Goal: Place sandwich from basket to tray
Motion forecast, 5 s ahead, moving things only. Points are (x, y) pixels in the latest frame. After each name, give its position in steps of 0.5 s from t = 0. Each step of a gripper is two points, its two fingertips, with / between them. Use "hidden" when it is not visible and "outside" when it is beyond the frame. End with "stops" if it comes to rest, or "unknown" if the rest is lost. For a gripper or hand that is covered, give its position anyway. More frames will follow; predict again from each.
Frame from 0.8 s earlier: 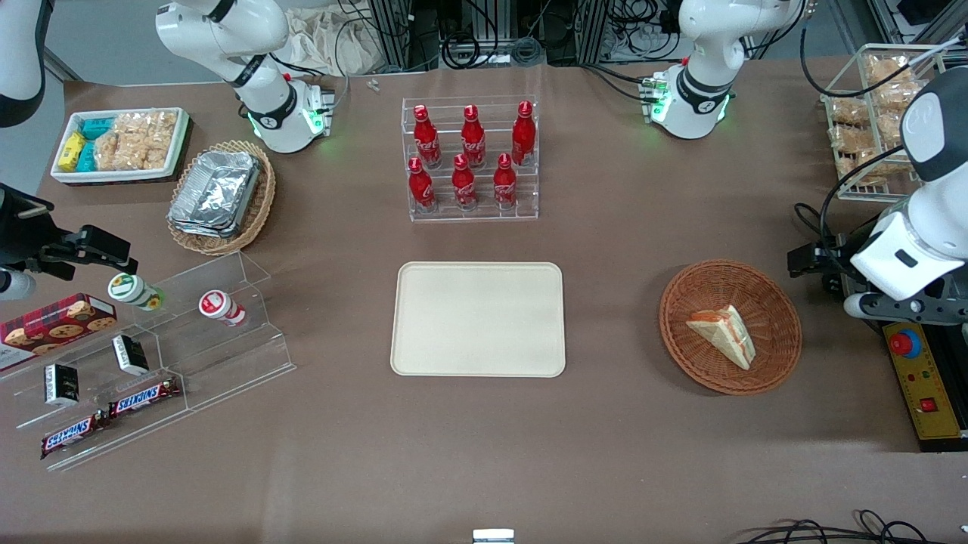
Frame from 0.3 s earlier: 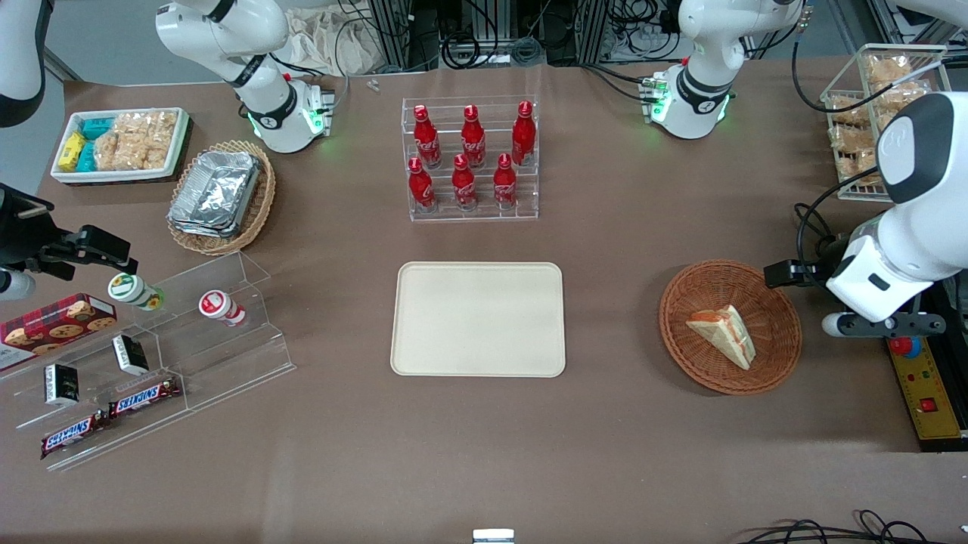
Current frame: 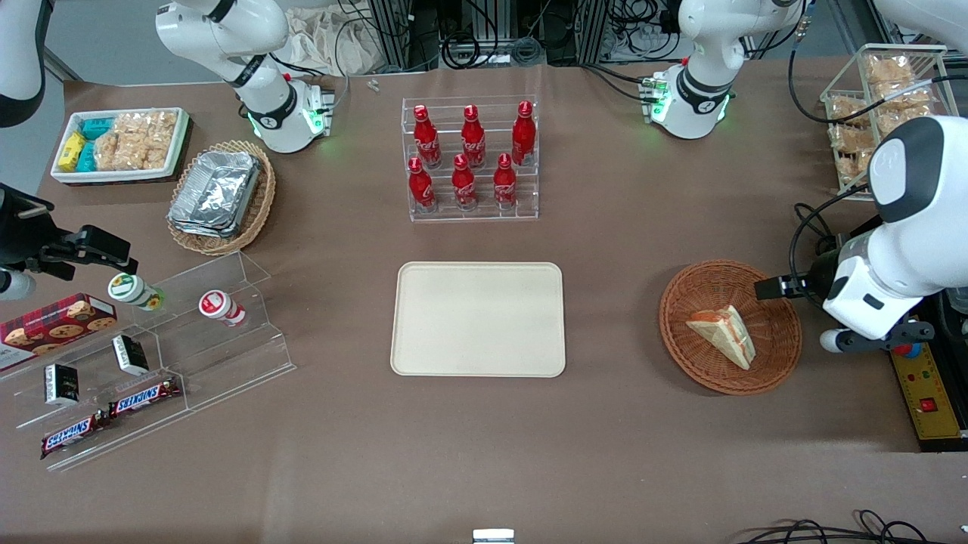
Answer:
wrapped triangular sandwich: (724, 332) (724, 332) (724, 332) (724, 332) (724, 332) (724, 333) (723, 336) (727, 321) (662, 298) (591, 298) (546, 316)
gripper: (760, 302)/(812, 294) (755, 320)/(800, 300) (735, 349)/(770, 323) (722, 351)/(751, 323) (717, 348)/(746, 320) (716, 353)/(742, 324) (717, 347)/(730, 333) (738, 326)/(745, 319) (700, 295)/(709, 289) (572, 292)/(582, 290) (538, 316)/(546, 316)

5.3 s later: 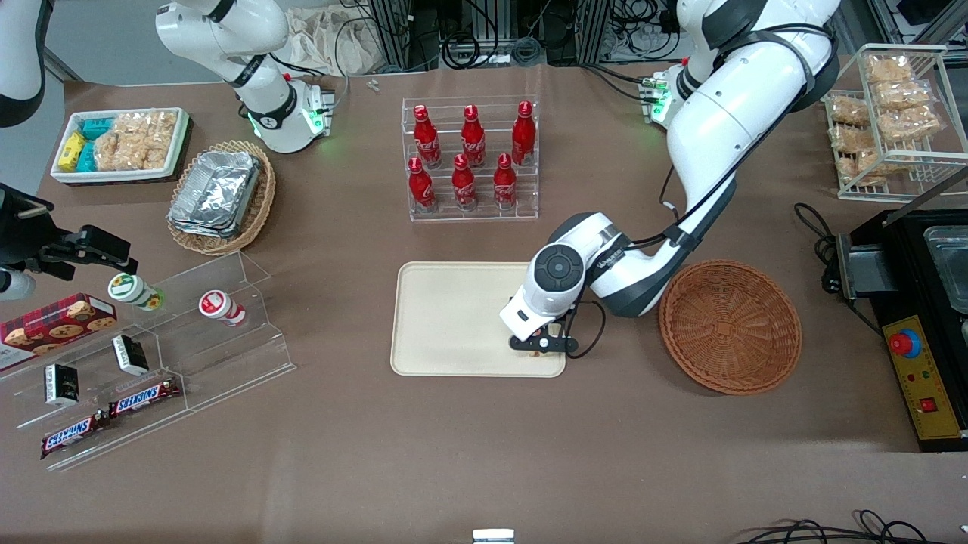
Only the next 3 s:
gripper: (535, 318)/(543, 319) (528, 318)/(544, 319) (524, 329)/(566, 329) (578, 339)/(626, 332) (612, 330)/(663, 322) (677, 313)/(730, 312) (745, 289)/(801, 288)

